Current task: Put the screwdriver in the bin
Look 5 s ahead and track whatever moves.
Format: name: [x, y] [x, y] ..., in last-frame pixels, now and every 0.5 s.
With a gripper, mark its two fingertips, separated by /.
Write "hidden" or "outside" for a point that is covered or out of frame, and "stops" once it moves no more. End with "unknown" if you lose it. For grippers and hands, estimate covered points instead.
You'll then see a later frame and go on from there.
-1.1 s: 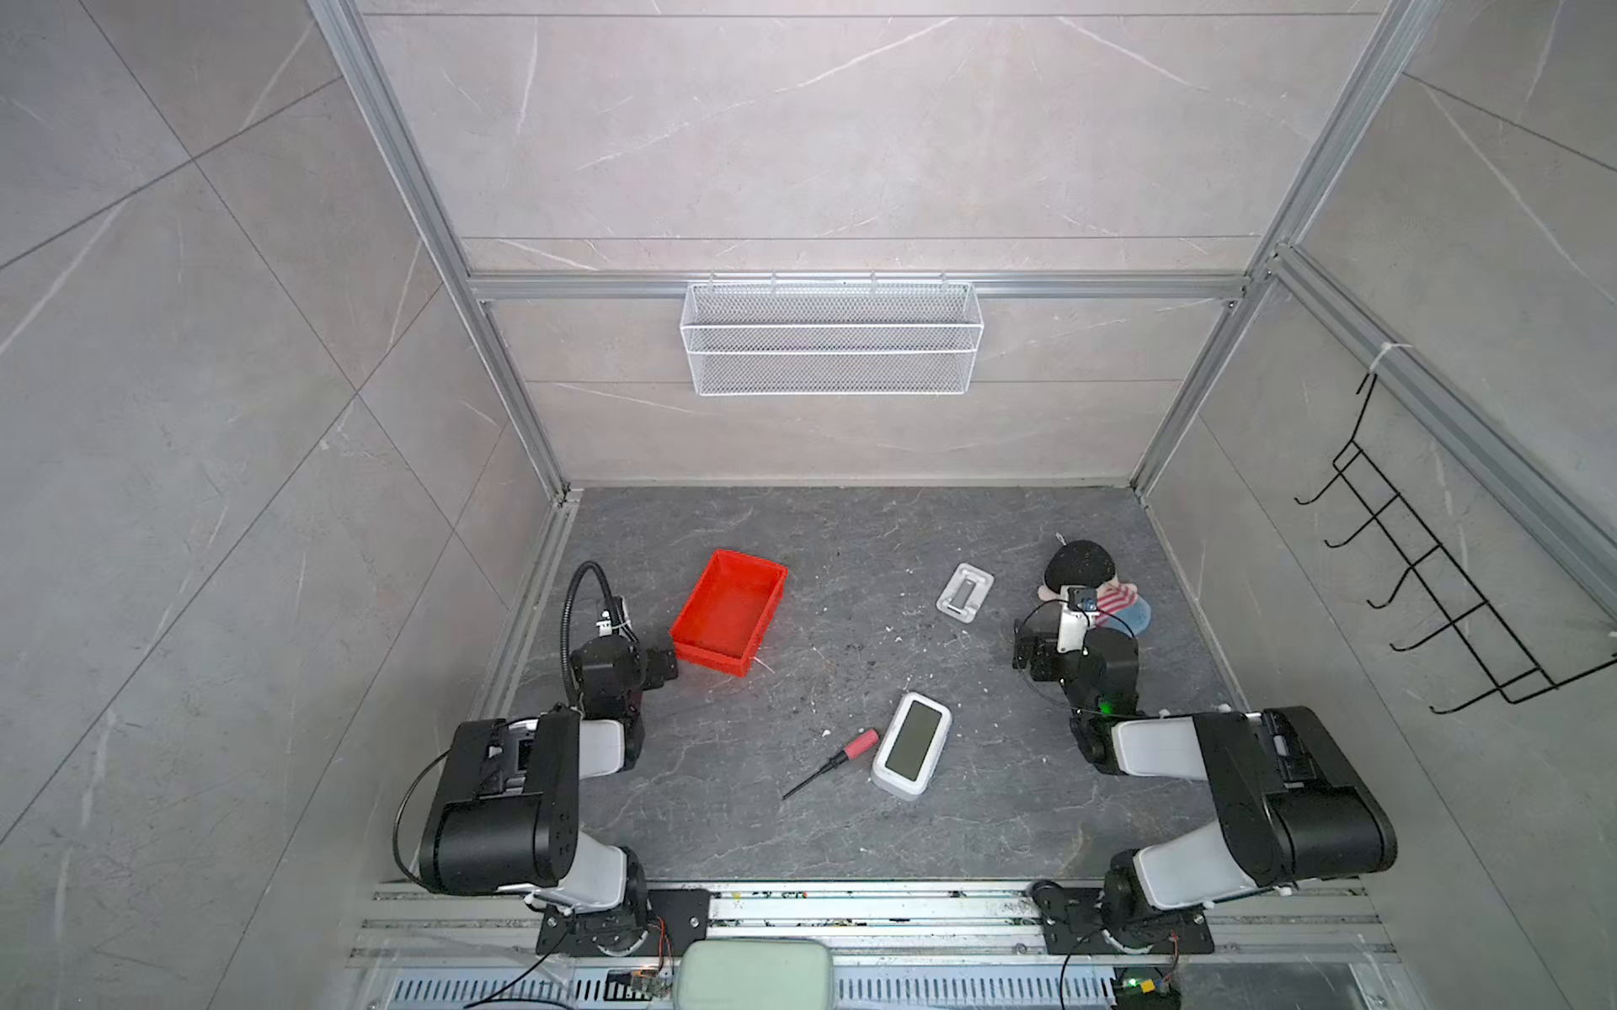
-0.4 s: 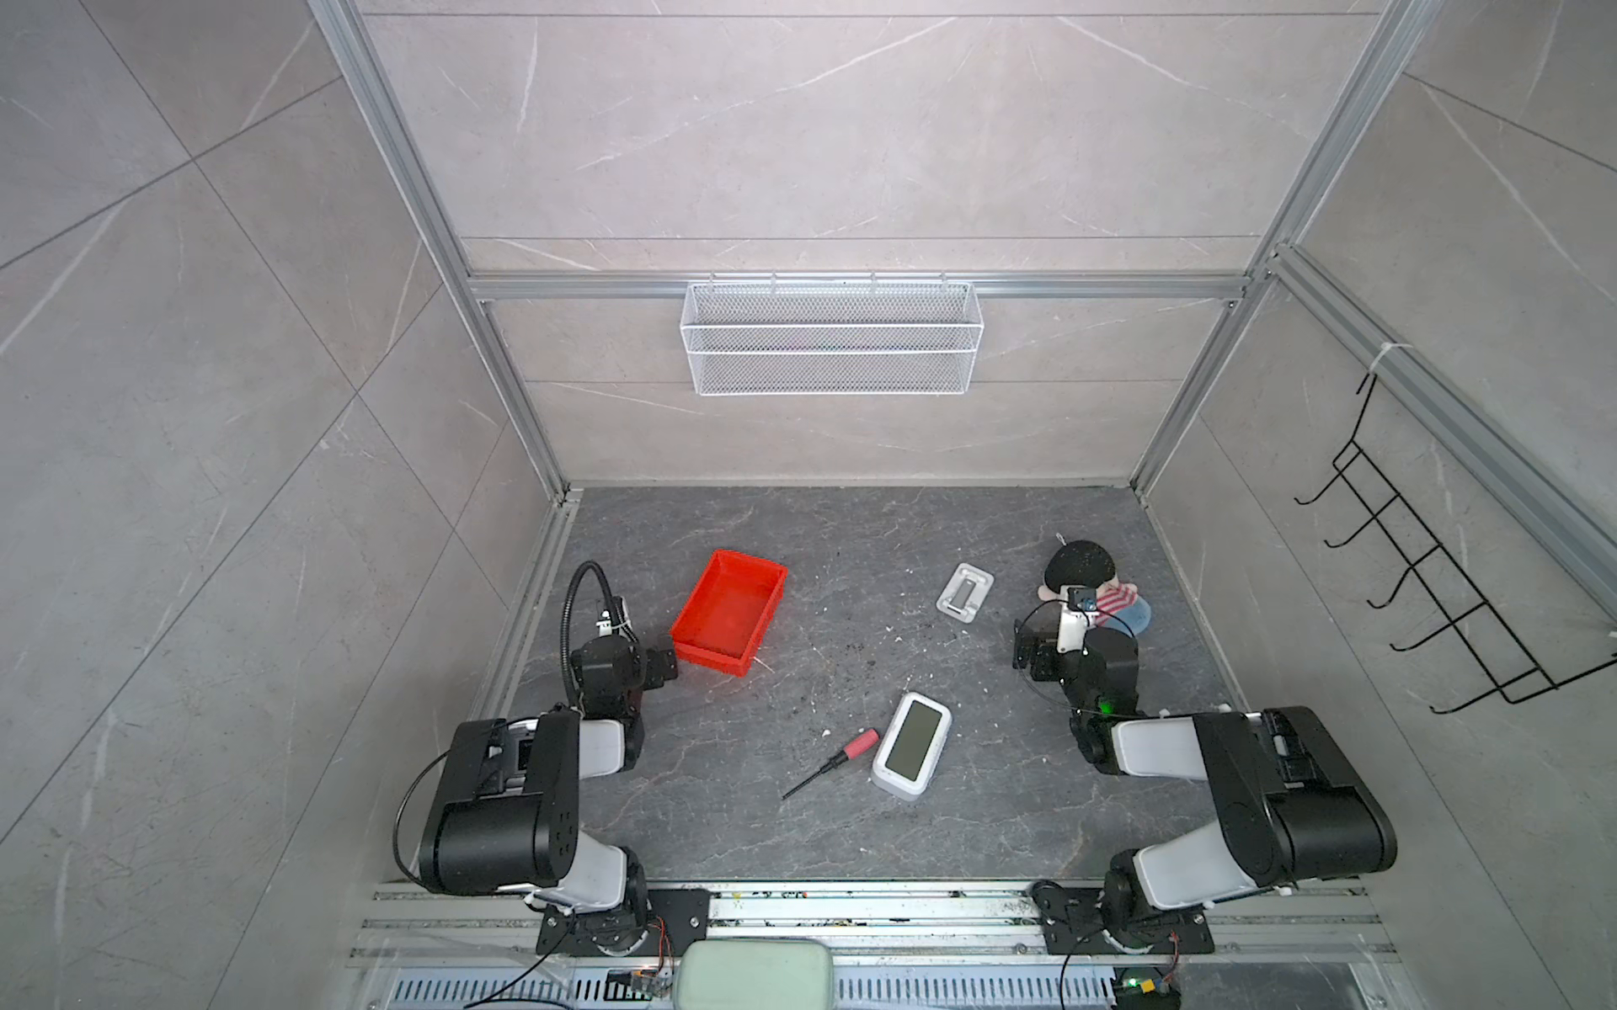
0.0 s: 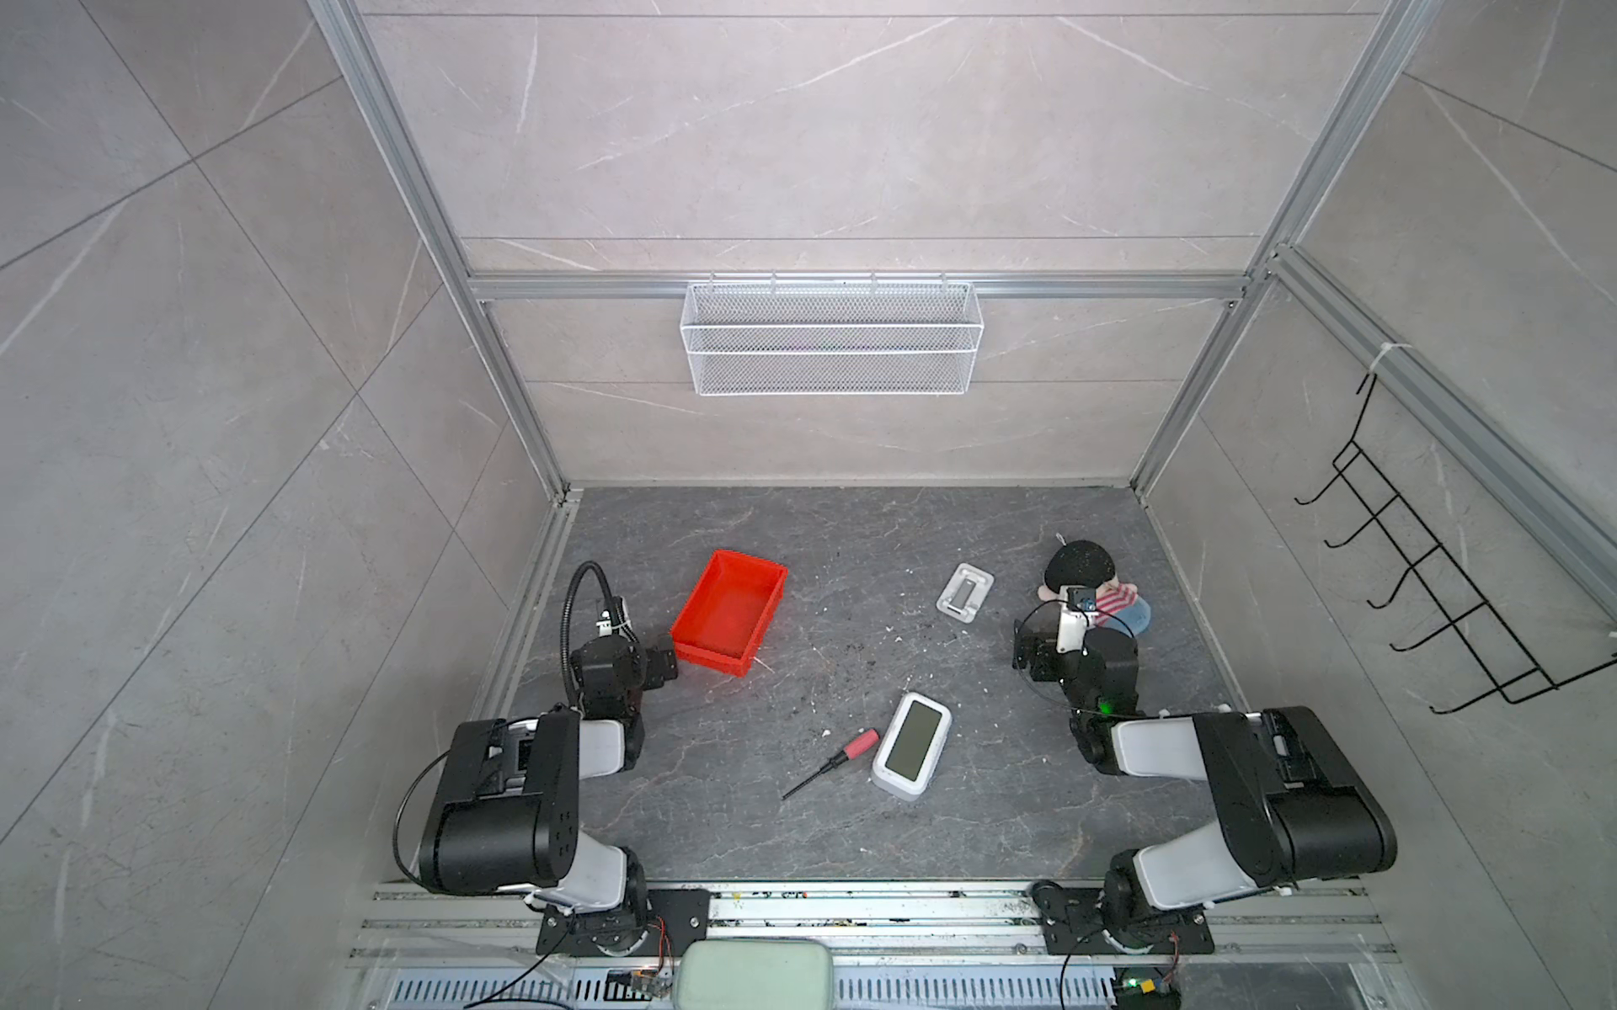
red-handled screwdriver: [834, 763] [834, 763] [834, 763] [834, 763] [834, 763] [834, 763] [832, 763] [827, 758] [822, 751] [829, 707] [773, 664]
left gripper: [675, 672]/[672, 651] [672, 663]/[670, 641] [694, 678]/[697, 652] [755, 725]/[772, 697] [811, 767]/[834, 741] [836, 776]/[863, 748] [845, 766]/[869, 742] [846, 761]/[865, 740] [842, 754]/[862, 734] [846, 712]/[866, 689] [788, 667]/[806, 641]
right gripper: [1016, 667]/[1016, 624] [1020, 660]/[1018, 611] [1025, 681]/[1003, 625] [1045, 737]/[990, 685] [1057, 777]/[986, 741] [1048, 788]/[975, 759] [1042, 788]/[969, 761] [1039, 788]/[964, 758] [1032, 786]/[957, 755] [985, 773]/[912, 742] [899, 742]/[836, 704]

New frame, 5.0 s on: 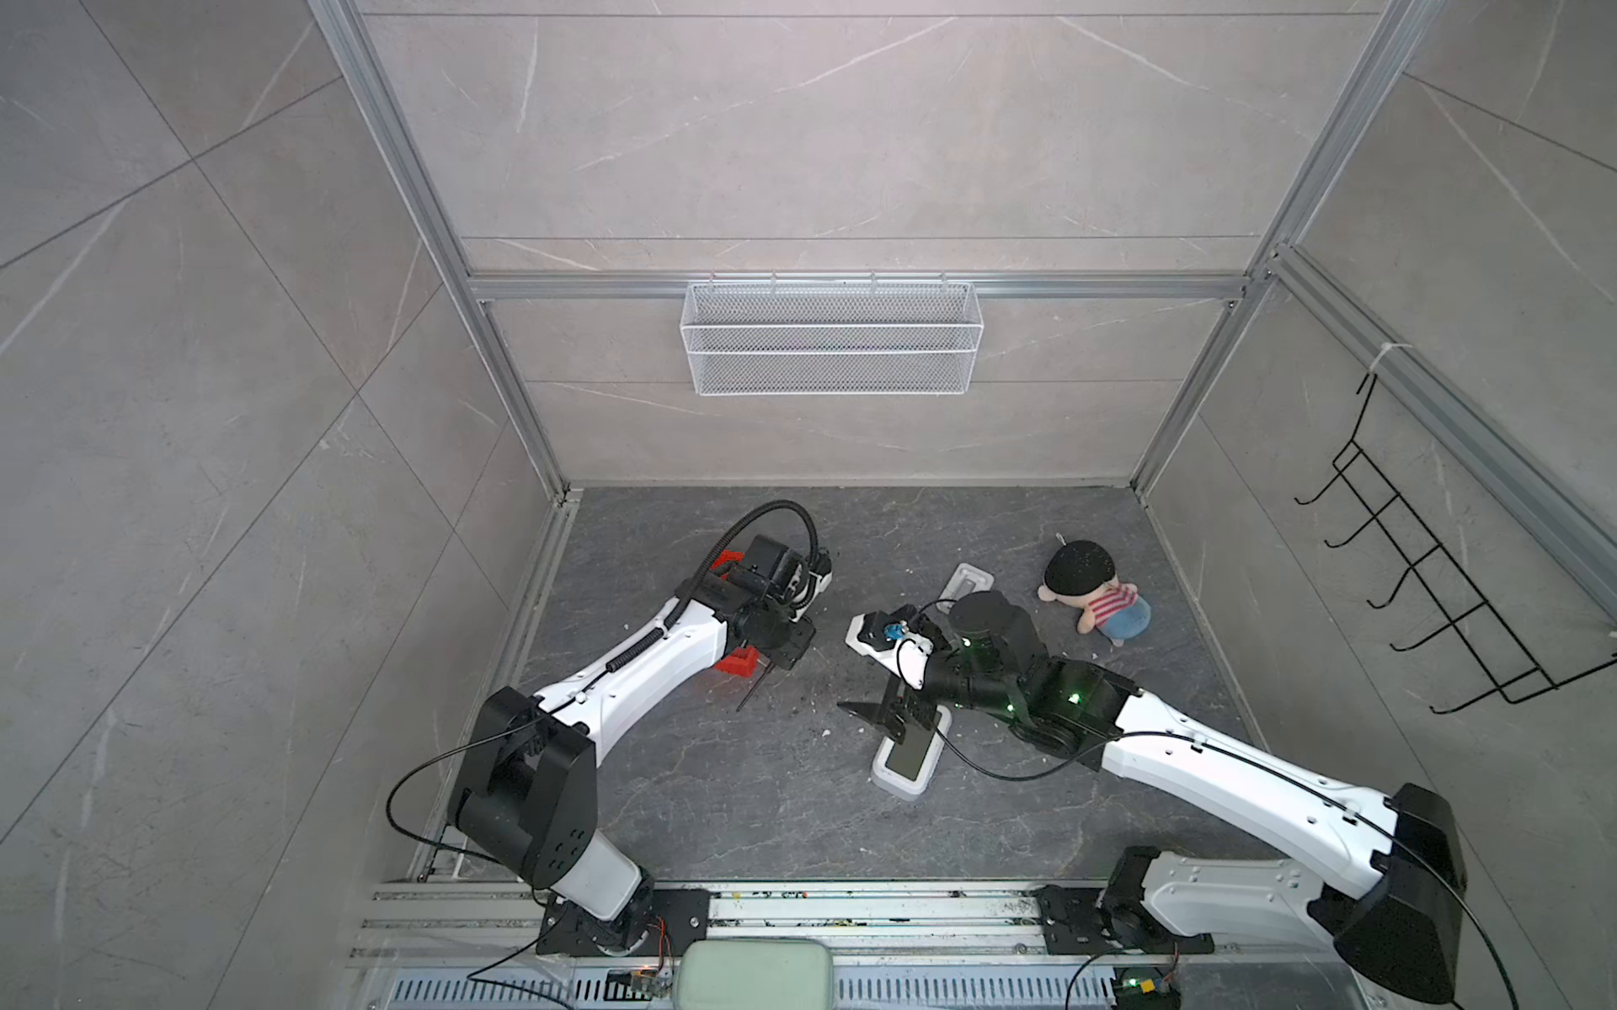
red-handled screwdriver: [773, 664] [740, 619] [738, 606] [743, 606] stops
left gripper: [788, 667]/[806, 641] [750, 619]/[765, 596] [749, 605]/[764, 582] [750, 604]/[765, 581] [750, 606]/[770, 587] [750, 600]/[773, 578] [744, 619]/[765, 585] [726, 660]/[747, 618] [698, 687]/[703, 654] [689, 688]/[689, 662] [685, 678]/[684, 653]
right gripper: [900, 742]/[836, 704] [857, 710]/[808, 662] [846, 715]/[798, 667] [837, 719]/[786, 671] [836, 720]/[786, 672] [836, 718]/[787, 670] [863, 701]/[819, 647] [912, 677]/[877, 617] [986, 681]/[972, 627] [1016, 681]/[1011, 631] [1014, 674]/[1009, 626]

